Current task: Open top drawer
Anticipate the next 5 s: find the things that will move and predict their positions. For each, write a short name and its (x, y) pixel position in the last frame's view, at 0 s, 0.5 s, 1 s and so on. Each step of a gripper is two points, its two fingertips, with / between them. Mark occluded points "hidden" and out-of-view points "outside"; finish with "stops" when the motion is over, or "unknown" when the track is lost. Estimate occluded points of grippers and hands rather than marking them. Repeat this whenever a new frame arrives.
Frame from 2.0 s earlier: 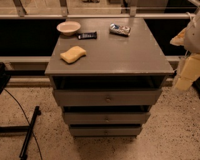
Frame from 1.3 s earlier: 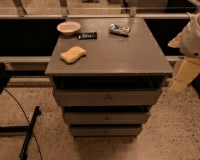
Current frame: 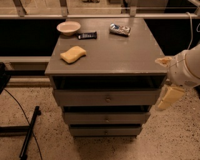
robot gripper: (155, 61)/(157, 110) (146, 65)/(151, 111) (143, 69)/(150, 113) (145, 75)/(153, 119) (146, 84)/(156, 127) (144, 89)/(155, 129) (139, 90)/(150, 126) (135, 84)/(145, 119) (133, 83)/(142, 117) (132, 84)/(139, 114) (132, 86)/(135, 108)

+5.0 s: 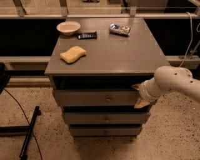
grey top drawer: (107, 92) (107, 93) (108, 96) (108, 101) (109, 108) (109, 109) (109, 109) (109, 109) (109, 109) (109, 111) (109, 114)
robot gripper: (132, 86)/(135, 108) (133, 89)/(136, 109) (135, 93)/(138, 114) (139, 104)/(144, 121) (147, 117)/(151, 130) (147, 110)/(153, 128) (142, 104)/(150, 121) (137, 109)/(141, 114) (135, 113)/(137, 116) (135, 118)/(138, 121) (137, 123)/(140, 125)

